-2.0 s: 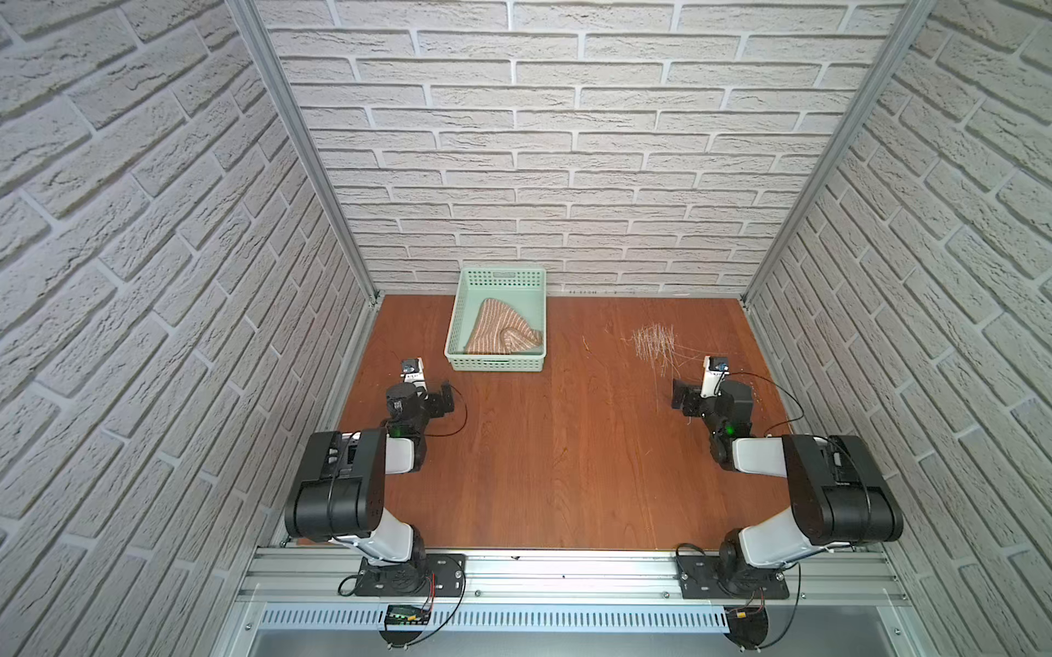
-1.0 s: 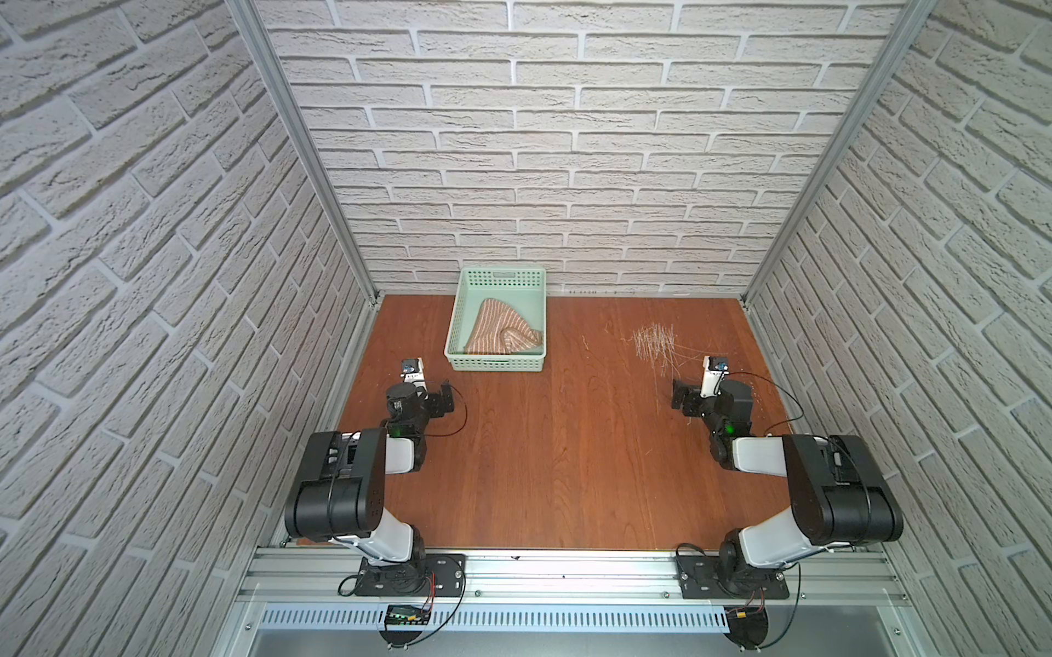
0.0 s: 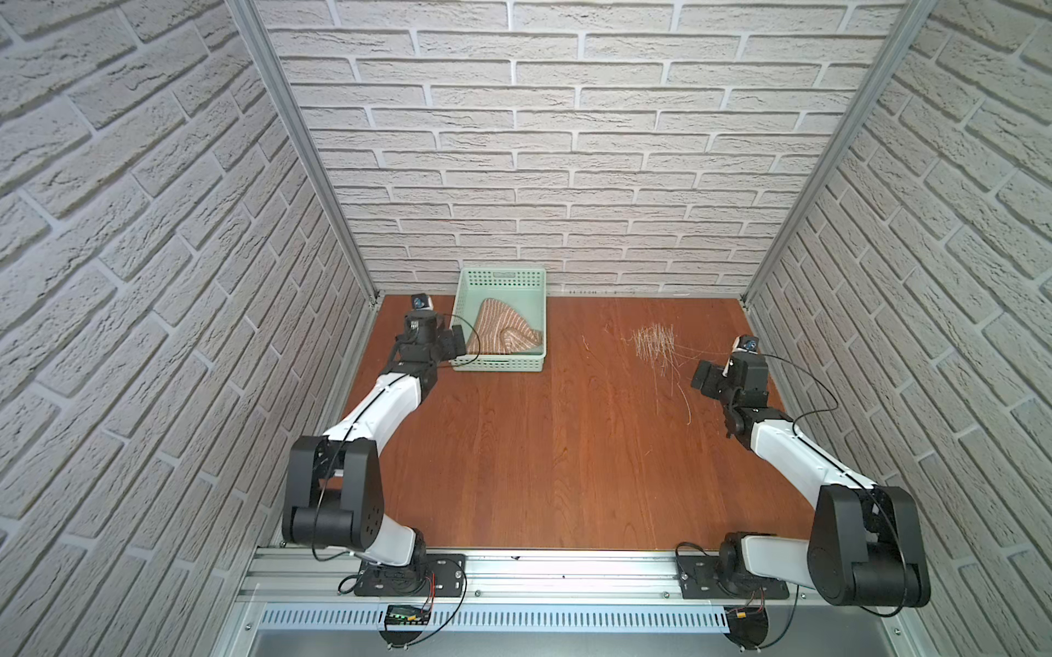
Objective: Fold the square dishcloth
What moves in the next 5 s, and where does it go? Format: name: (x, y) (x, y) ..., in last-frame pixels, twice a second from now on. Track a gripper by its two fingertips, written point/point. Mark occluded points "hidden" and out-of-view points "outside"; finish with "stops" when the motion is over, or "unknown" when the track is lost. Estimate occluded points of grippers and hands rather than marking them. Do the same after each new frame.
striped brown dishcloth: (500, 330) (500, 330) (500, 330) (504, 321) (513, 305) (542, 307) (623, 386) (619, 415) stops
robot's left gripper: (419, 334)/(457, 329) (464, 305)/(498, 301) (480, 330)/(512, 327) (490, 333)/(500, 332) (500, 311)/(500, 311) (556, 274)/(557, 274) (626, 367)/(627, 368) (577, 420)/(610, 438) (552, 403)/(584, 407) (560, 415)/(581, 417) (572, 420)/(584, 421)
robot's right gripper: (702, 363)/(742, 375) (706, 367)/(747, 380) (706, 367)/(746, 380) (705, 367)/(745, 380) (707, 364)/(748, 377) (717, 362)/(759, 379) (730, 368)/(772, 388) (717, 380)/(758, 399) (679, 389)/(713, 401) (660, 396)/(689, 404) (651, 403)/(676, 410)

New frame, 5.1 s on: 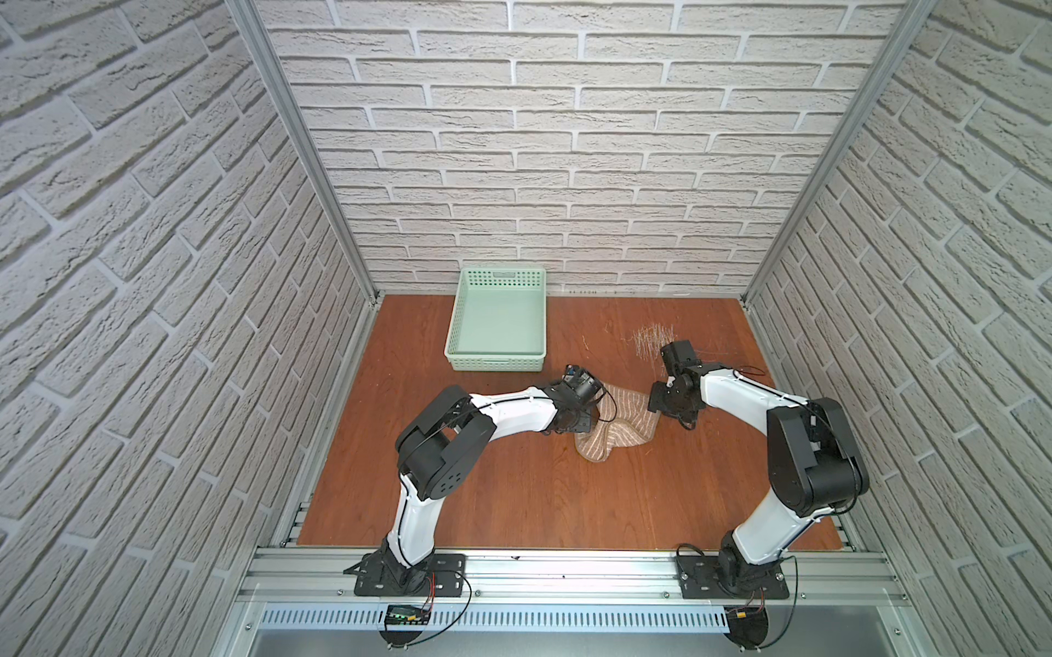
striped brown dishcloth: (618, 420) (606, 419) (594, 417) (590, 417) (590, 417) (589, 418) (587, 421) (599, 385) (614, 371) (602, 411) (600, 423)
robot's left gripper: (575, 420)/(581, 420) (560, 420)/(561, 420) (528, 417)/(528, 417) (526, 417)/(526, 417) (525, 417)/(525, 417) (525, 417)/(525, 417) (523, 418)/(523, 418) (550, 333)/(551, 333) (563, 323)/(563, 323) (544, 391)/(545, 391) (538, 381)/(539, 381)
robot's right gripper: (651, 404)/(673, 411) (667, 415)/(667, 415) (677, 434)/(680, 434) (625, 423)/(643, 427) (587, 413)/(606, 413) (578, 425)/(593, 425) (586, 431)/(586, 431) (616, 375)/(616, 375) (638, 362)/(639, 362) (610, 467)/(610, 467) (565, 476)/(574, 474)

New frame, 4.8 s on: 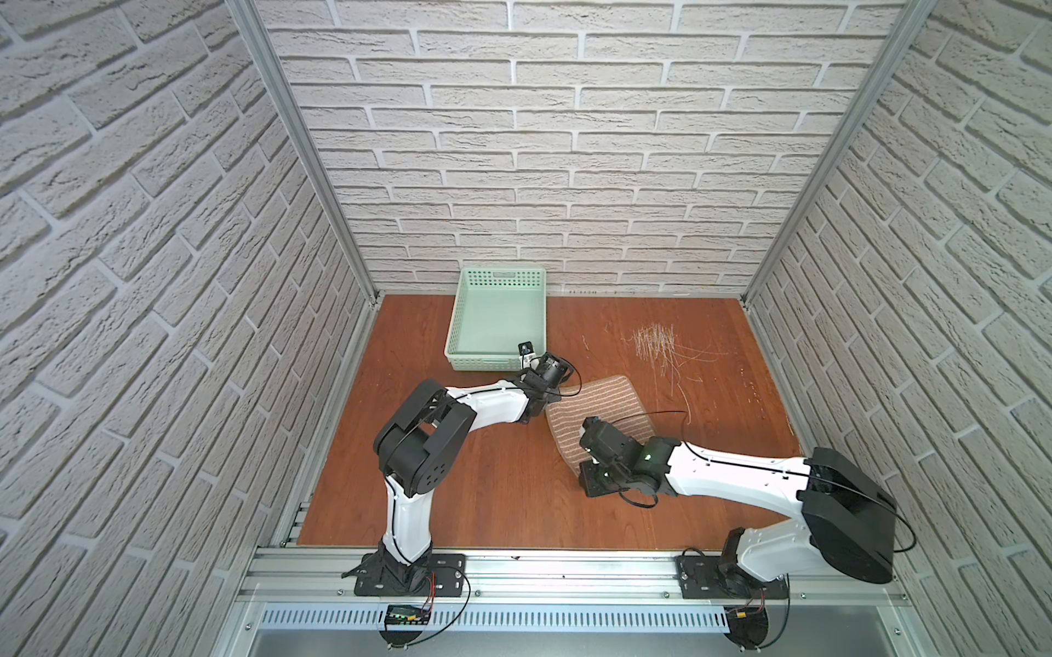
robot's left gripper: (541, 385)/(542, 385) (540, 376)/(541, 376) (558, 364)/(558, 364) (559, 352)/(560, 352) (557, 360)/(558, 360) (557, 360)/(557, 360) (559, 358)/(559, 358) (559, 365)/(559, 365) (558, 384)/(558, 384) (562, 409)/(562, 409) (564, 419)/(565, 419)
robot's right gripper: (577, 483)/(586, 481) (589, 422)/(600, 421) (630, 372)/(641, 374) (637, 369)/(650, 372) (631, 367)/(642, 369) (634, 369)/(635, 370) (639, 366)/(639, 366) (647, 363)/(648, 363) (649, 385)/(649, 385) (651, 406)/(652, 406) (656, 413)/(657, 413)

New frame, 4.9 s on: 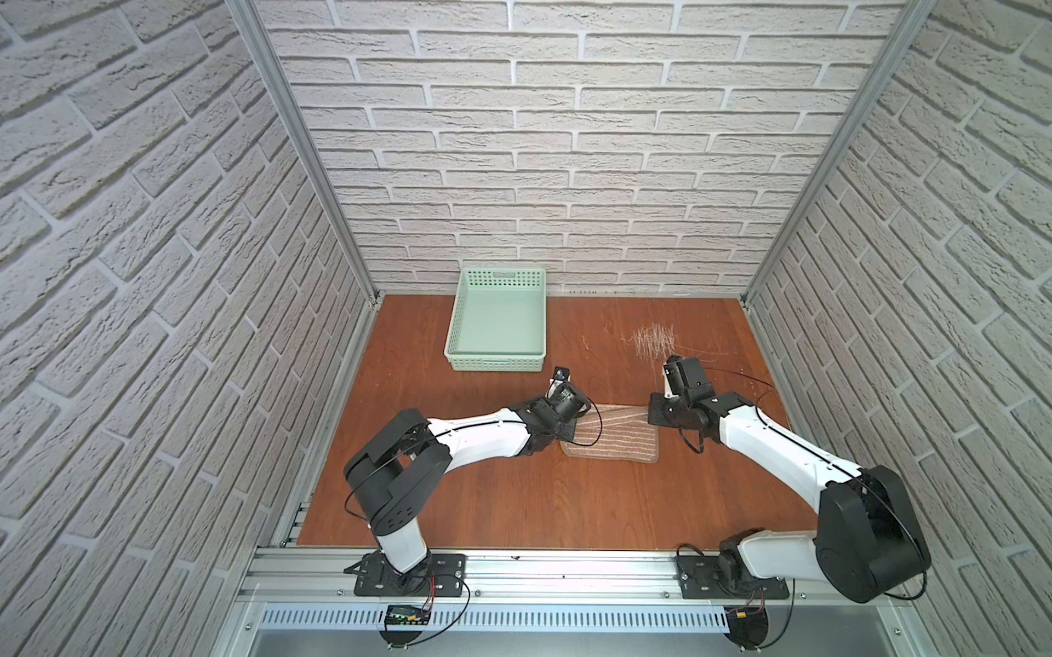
robot's left gripper: (563, 416)/(563, 416) (563, 425)/(563, 425) (561, 428)/(561, 428) (555, 435)/(557, 436) (546, 442)/(565, 444) (543, 440)/(564, 440) (550, 442)/(567, 442) (552, 450)/(568, 450) stops
robot's right gripper: (654, 408)/(655, 409) (658, 428)/(659, 428) (656, 434)/(656, 434) (653, 447)/(659, 448) (656, 461)/(668, 464) (661, 466)/(675, 472) (664, 458)/(678, 466) (651, 455)/(666, 464) (655, 468)/(663, 473) stops

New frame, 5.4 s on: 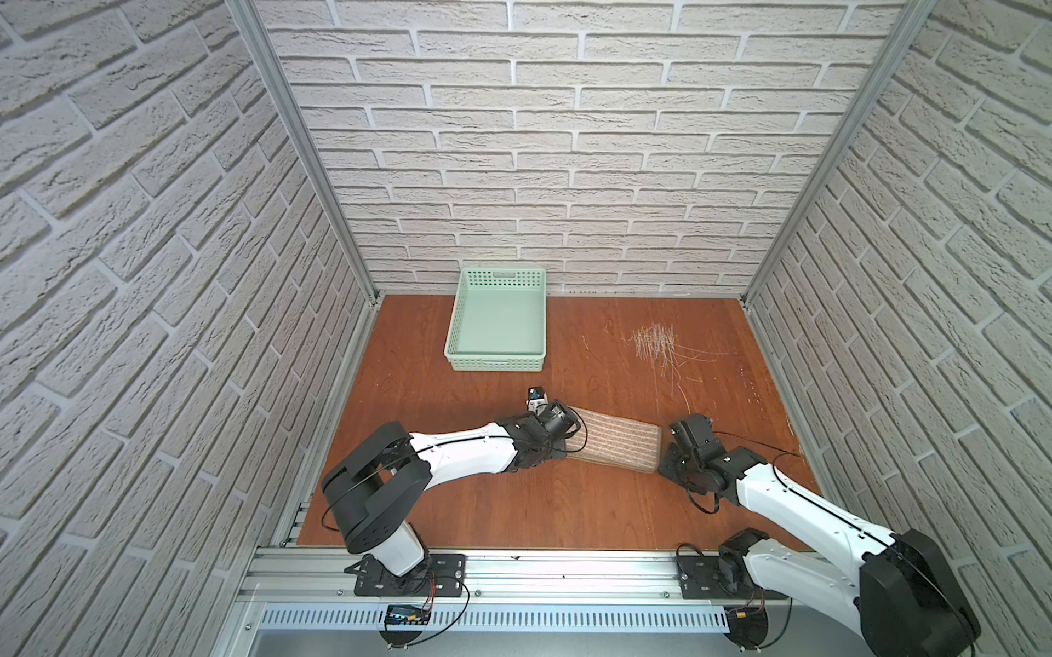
striped brown dishcloth: (612, 439) (607, 439) (607, 439) (603, 437) (599, 437) (598, 437) (598, 431) (597, 424) stops
robot's left gripper: (549, 441)/(557, 440) (544, 432)/(553, 430) (543, 436)/(552, 435) (537, 439)/(546, 437) (547, 403)/(555, 402) (565, 404)/(571, 404) (557, 407)/(561, 406) (550, 402)/(556, 400) (544, 392)/(557, 389) (541, 420)/(555, 418) (539, 427)/(554, 424)
robot's right gripper: (661, 462)/(673, 469) (665, 455)/(677, 460) (642, 427)/(646, 429) (637, 427)/(639, 428) (629, 403)/(632, 404) (644, 419)/(648, 420) (647, 424)/(650, 425) (645, 402)/(648, 403) (649, 402)/(659, 405) (645, 422)/(657, 426) (643, 430)/(653, 435)

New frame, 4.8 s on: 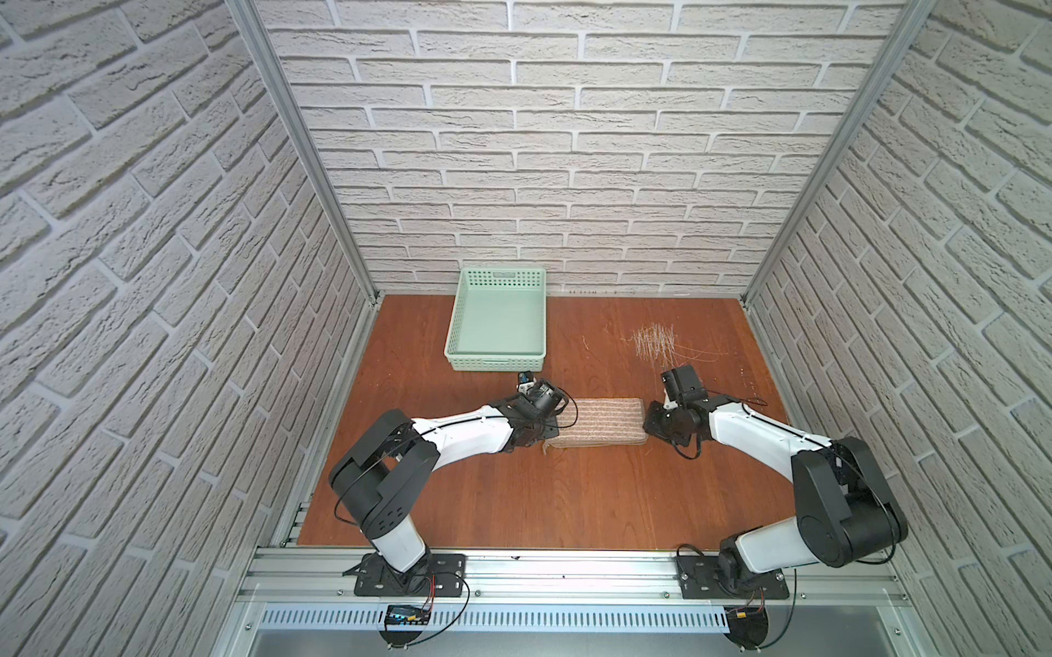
robot's left gripper: (539, 425)/(554, 422) (539, 430)/(552, 427) (542, 432)/(550, 429) (555, 426)/(560, 424) (551, 423)/(556, 420) (554, 425)/(555, 424) (558, 427)/(558, 427) (561, 426)/(561, 426) (562, 427)/(562, 427) (554, 429)/(557, 427) (546, 423)/(550, 421)
robot's right gripper: (644, 424)/(654, 429) (639, 429)/(646, 433) (646, 432)/(646, 432) (656, 422)/(657, 422) (638, 417)/(638, 417) (594, 413)/(594, 413) (577, 419)/(577, 419) (569, 420)/(569, 420) (563, 421)/(564, 421) (559, 420)/(571, 420) (584, 420)/(592, 421)

